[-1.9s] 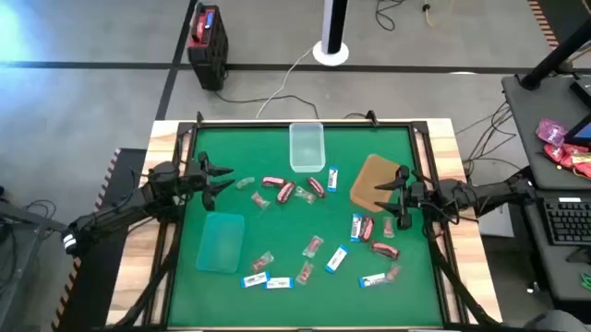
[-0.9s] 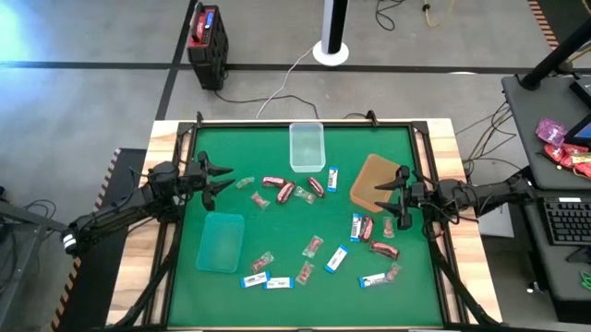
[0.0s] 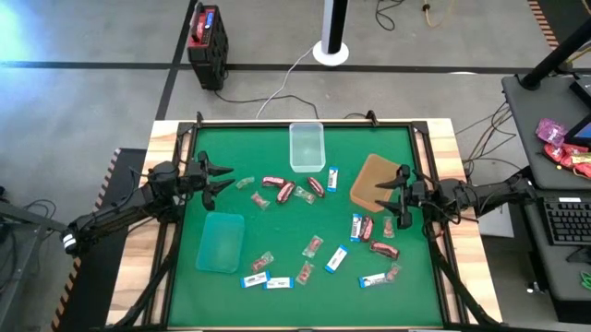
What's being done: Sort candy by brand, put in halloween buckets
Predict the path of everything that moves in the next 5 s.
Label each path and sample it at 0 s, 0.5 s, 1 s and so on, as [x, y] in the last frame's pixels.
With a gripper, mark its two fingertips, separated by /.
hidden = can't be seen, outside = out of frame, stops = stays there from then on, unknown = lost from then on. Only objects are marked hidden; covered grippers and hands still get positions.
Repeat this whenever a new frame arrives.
dark red candy bar: [273, 182] [273, 182] [273, 182] [273, 182] [273, 182] [273, 182] [276, 178] [288, 161] [300, 144] [307, 156] [309, 160]
robot's left gripper: [233, 171]/[235, 179] [219, 158]/[216, 164] [224, 159]/[221, 165] [249, 183]/[249, 191] [270, 181]/[272, 190] [276, 172]/[278, 183] [273, 180]/[274, 186] [278, 177]/[278, 178] [298, 144]/[298, 144] [305, 143]/[306, 147] [299, 148]/[299, 155]
robot's right gripper: [373, 201]/[373, 188] [376, 181]/[376, 173] [362, 198]/[361, 185] [358, 188]/[362, 176] [358, 185]/[363, 174] [358, 182]/[364, 171] [357, 183]/[364, 170] [357, 183]/[364, 170] [357, 184]/[364, 170] [356, 185]/[363, 171] [353, 187]/[360, 174]

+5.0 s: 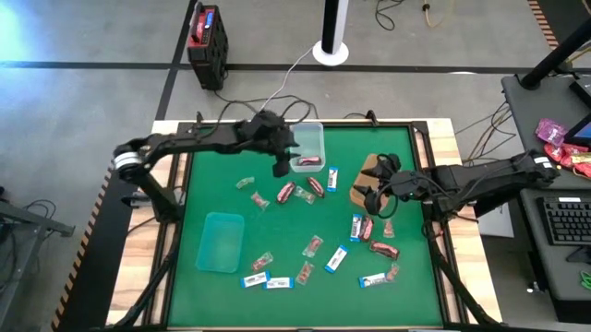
blue and white candy: [336, 258] [336, 258] [336, 258] [336, 258] hidden hidden hidden hidden hidden [365, 187] hidden
robot's left gripper: [299, 148]/[299, 155] [285, 181]/[285, 190] [282, 206]/[282, 215] [285, 220]/[284, 229] [289, 222]/[287, 231] [289, 221]/[287, 231] [287, 218]/[286, 228] [284, 214]/[283, 224] [271, 218]/[271, 227] [269, 206]/[269, 215] [264, 209]/[262, 217]
robot's right gripper: [353, 187]/[360, 174] [350, 220]/[352, 207] [346, 258]/[343, 244] [340, 267]/[335, 252] [337, 260]/[335, 254] [335, 255]/[335, 253] [367, 184]/[368, 183] [378, 187]/[382, 183] [361, 197]/[369, 189] [343, 209]/[349, 200] [343, 202]/[348, 192]

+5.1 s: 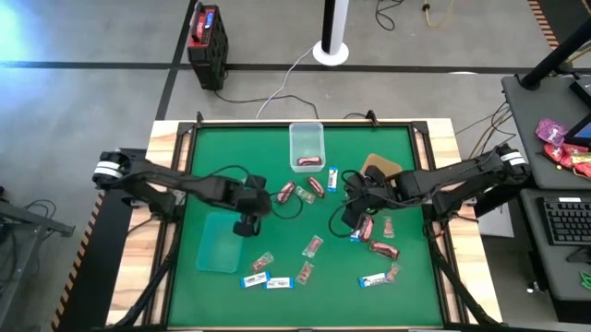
clear-wrapped reddish candy: hidden hidden hidden hidden [246, 214] [232, 230] stops
robot's left gripper: [263, 204]/[261, 212] [265, 197]/[263, 205] [265, 199]/[263, 203] [266, 199]/[266, 199] [251, 212]/[251, 212] [223, 231]/[223, 232] [229, 217]/[229, 225] [247, 183]/[249, 190] [249, 175]/[250, 182] [246, 179]/[248, 187] [249, 182]/[249, 183]

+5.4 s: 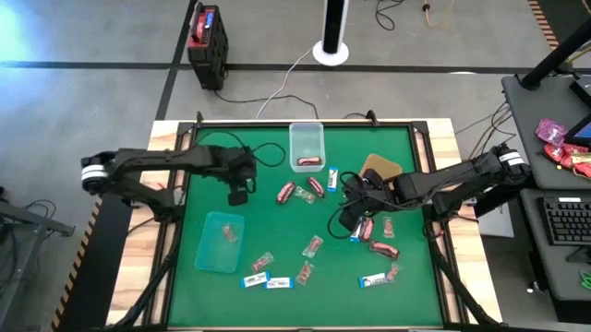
dark red candy bar: [316, 186] [316, 186] [316, 186] [316, 186] [316, 186] [316, 186] hidden hidden hidden hidden [306, 133]
robot's left gripper: [246, 182]/[246, 182] [230, 231]/[230, 231] [222, 247]/[222, 248] [228, 234]/[227, 242] [247, 210]/[245, 218] [246, 201]/[245, 208] stops
robot's right gripper: [340, 204]/[345, 194] [338, 204]/[343, 195] [335, 206]/[341, 196] [335, 206]/[341, 197] [328, 187]/[335, 179] [319, 193]/[326, 185] [319, 195]/[325, 188] [319, 197]/[322, 193] [317, 187]/[317, 187] [315, 139]/[315, 139] [318, 133]/[318, 130]

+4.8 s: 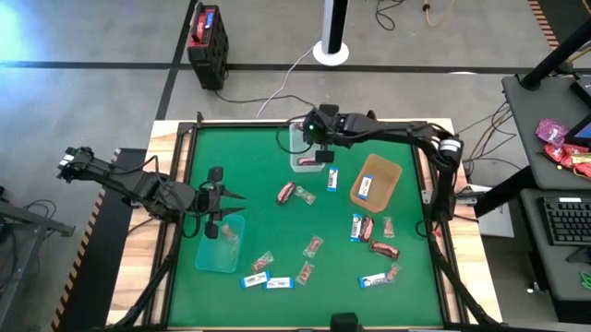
dark red candy bar: [304, 129] [308, 139] [311, 146] stops
clear-wrapped reddish candy: [313, 246] [313, 246] [313, 246] [313, 246] [313, 246] [300, 245] [273, 241] [235, 231] [231, 226] stops
robot's left gripper: [245, 200]/[245, 207] [246, 199]/[245, 207] [246, 200]/[245, 207] [251, 203]/[250, 210] [251, 203]/[251, 211] [251, 203]/[251, 211] [250, 199]/[249, 207] [241, 189]/[240, 197] stops
robot's right gripper: [318, 133]/[318, 133] [317, 131]/[318, 125] [314, 177]/[317, 171] [316, 231]/[315, 222] [316, 243]/[315, 235] [317, 244]/[316, 241] [264, 237]/[264, 236] [239, 228]/[239, 228] stops

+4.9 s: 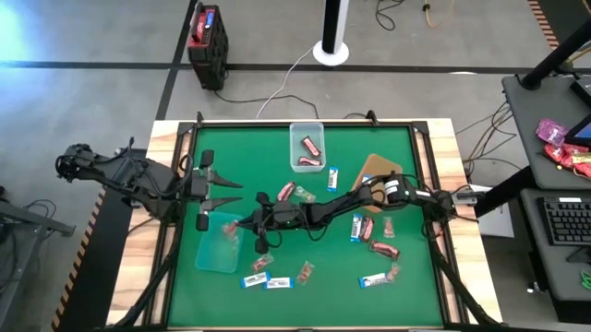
robot's left gripper: [243, 188]/[242, 197] [243, 188]/[242, 197] [243, 188]/[242, 197] [248, 206]/[248, 214] [265, 245]/[263, 253] [270, 270]/[266, 283] [280, 276]/[275, 294] [281, 276]/[278, 289] [281, 276]/[281, 281] [286, 270]/[285, 274] [283, 265]/[281, 270]
robot's right gripper: [237, 225]/[237, 224] [237, 227]/[237, 224] [238, 229]/[238, 221] [295, 241]/[294, 232] [325, 267]/[327, 255] [354, 285]/[359, 273] [351, 283]/[356, 270] [346, 278]/[351, 265] [339, 273]/[344, 260] [319, 283]/[319, 269] [298, 274]/[297, 263]

